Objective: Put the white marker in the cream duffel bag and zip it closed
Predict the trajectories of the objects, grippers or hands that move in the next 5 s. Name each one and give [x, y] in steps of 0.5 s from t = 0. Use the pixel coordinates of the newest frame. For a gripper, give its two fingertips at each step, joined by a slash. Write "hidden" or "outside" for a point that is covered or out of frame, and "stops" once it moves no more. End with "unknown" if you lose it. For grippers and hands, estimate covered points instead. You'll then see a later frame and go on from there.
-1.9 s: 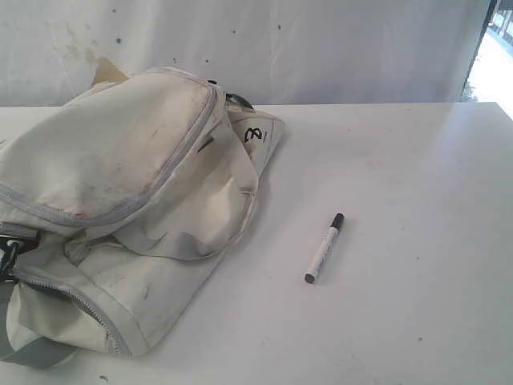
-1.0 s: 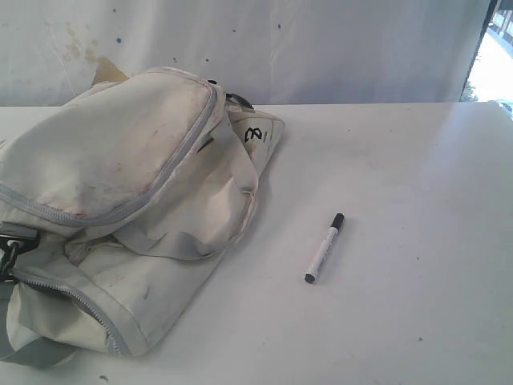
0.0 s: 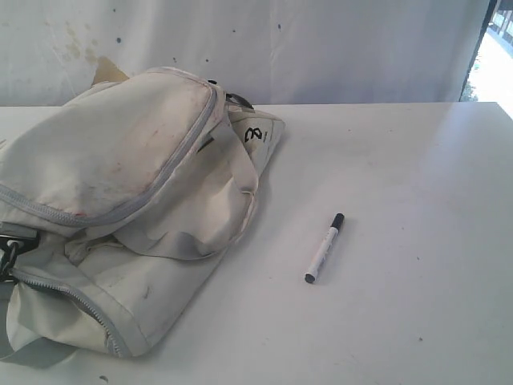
robot's left gripper: outside outside outside outside outside outside/[2, 168] outside/[36, 141] [13, 164]/[53, 139] [27, 160]/[51, 144] [46, 155]/[47, 154] [35, 137]/[36, 135]
robot's right gripper: outside [444, 185]/[488, 183] [374, 217]/[414, 212] [312, 222]/[347, 227] [253, 216]/[287, 219] [233, 212]/[267, 213] [196, 210]/[231, 219] [113, 179]/[145, 203] [119, 203]/[148, 225] [139, 211]/[142, 213] [162, 167]/[164, 170]

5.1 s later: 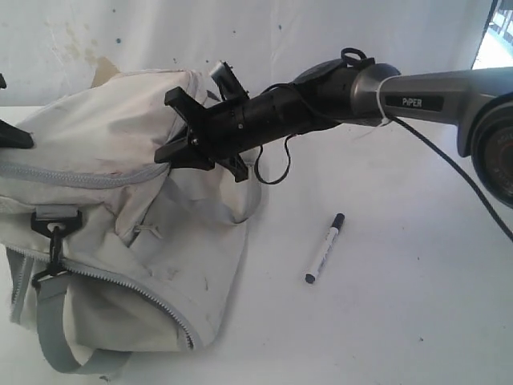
cream duffel bag: [127, 212] [133, 214] [159, 205] [159, 205] [159, 205] [159, 205] [159, 205] [160, 204] [164, 199] [164, 196] [164, 194]
robot's left gripper: [30, 139]/[31, 138] [27, 167]/[29, 165] outside/[19, 148] outside/[19, 148] outside/[20, 148] outside/[19, 149] outside/[19, 158] outside/[15, 159] outside/[15, 160] outside/[15, 160] outside/[14, 165]
robot's right gripper: [161, 161]/[163, 164] [176, 165]/[179, 166] [207, 152]/[233, 161] [187, 145]/[211, 154] [129, 207]/[144, 209] [43, 233]/[85, 234] outside/[43, 246] [7, 251]/[47, 255] [37, 235]/[74, 244] [46, 238]/[80, 247] [64, 243]/[66, 244]

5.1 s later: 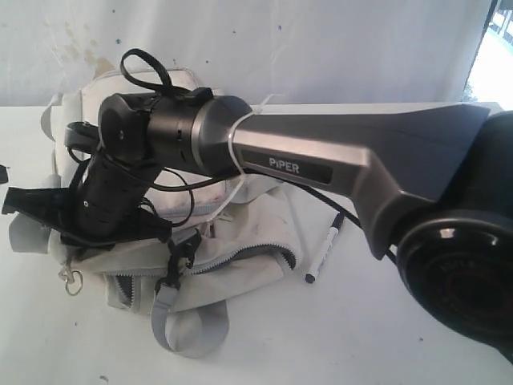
robot's left gripper: outside/[13, 169] [0, 221]/[38, 193] [59, 226]/[78, 187] [81, 209]/[82, 205] [67, 205]/[68, 203] [65, 214]/[66, 212] [66, 198]/[66, 196] [61, 169]/[61, 167] [61, 168]/[61, 166] [62, 176]/[62, 174] [62, 176]/[62, 174]
robot's right gripper: [68, 254]/[71, 254] [58, 247]/[61, 248] [54, 252]/[57, 252] [54, 252]/[56, 252] [57, 249]/[60, 249] [86, 242]/[87, 242] outside/[46, 247] outside/[47, 213] [3, 199]/[50, 205] [32, 220]/[57, 225] [31, 215]/[48, 221]

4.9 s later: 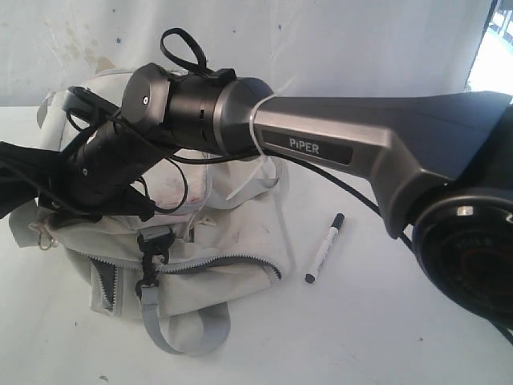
robot's left gripper: [62, 176]/[62, 174] [62, 176]/[62, 175] [63, 183]/[63, 182] [65, 205]/[65, 203] [54, 212]/[55, 210] [43, 217]/[43, 215] [43, 214]/[44, 213] [41, 213]/[42, 210] [14, 210]/[35, 187] outside/[16, 164] [71, 163]/[91, 198]
robot's right gripper: [33, 216]/[50, 221] [21, 211]/[49, 221] [39, 231]/[41, 232] [72, 249]/[74, 249] [111, 240]/[113, 241] [178, 218]/[180, 218] [208, 205]/[210, 205] [207, 197]/[224, 192] [214, 210]/[239, 205] [231, 189]/[257, 189] [233, 193]/[254, 185]

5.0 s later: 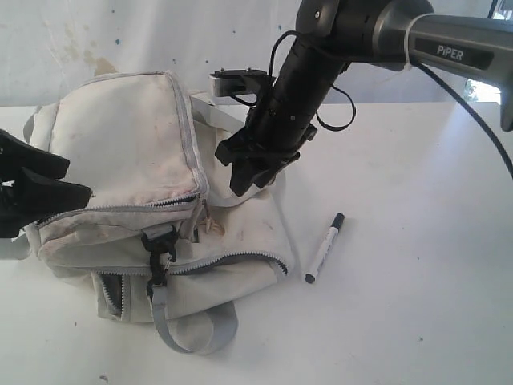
cream duffel bag: [151, 202] [151, 202] [151, 202] [151, 202] [149, 203] [140, 209] [136, 211] [133, 215] [136, 222] [138, 226] [141, 225]
robot's left gripper: [71, 163]/[91, 198] [98, 180]/[119, 221] [113, 201]/[132, 243] [116, 206]/[132, 234] [120, 221]/[122, 224] [98, 228]/[100, 232] [98, 233]/[100, 236] [74, 246]/[75, 249] [50, 258]/[51, 262] [75, 222]/[94, 253] [101, 196]/[129, 225]
robot's right gripper: [233, 193]/[254, 185] [221, 197]/[240, 189] [203, 223]/[231, 202] [195, 224]/[223, 203] [200, 209]/[212, 200] [211, 196]/[212, 195] [204, 128]/[205, 128] [210, 101]/[212, 101] [250, 94]/[252, 94] [229, 118]/[265, 116] [237, 141]/[260, 140]

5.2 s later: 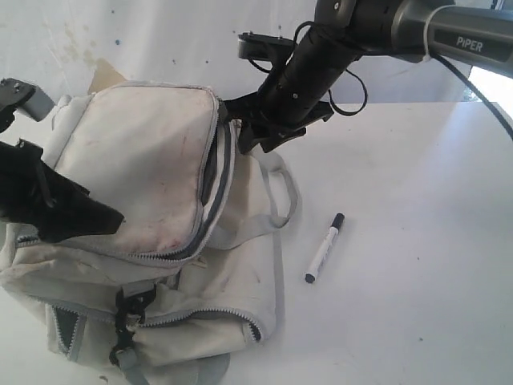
robot's left gripper: [91, 193]/[127, 227] [91, 191]/[134, 218] [109, 180]/[153, 212] [130, 211]/[167, 256] [157, 219]/[184, 273] [173, 244]/[174, 246] [149, 179]/[152, 180] [49, 120]/[51, 119] [28, 108]/[30, 106] stops
robot's right gripper: [239, 150]/[262, 149] [244, 162]/[267, 161] [279, 171]/[305, 170] [316, 189]/[344, 187] [321, 213]/[349, 210] [319, 210]/[347, 207] [319, 206]/[347, 206] [317, 229]/[345, 230] [314, 228]/[339, 230] [319, 232]/[339, 234] [327, 234]/[337, 235]

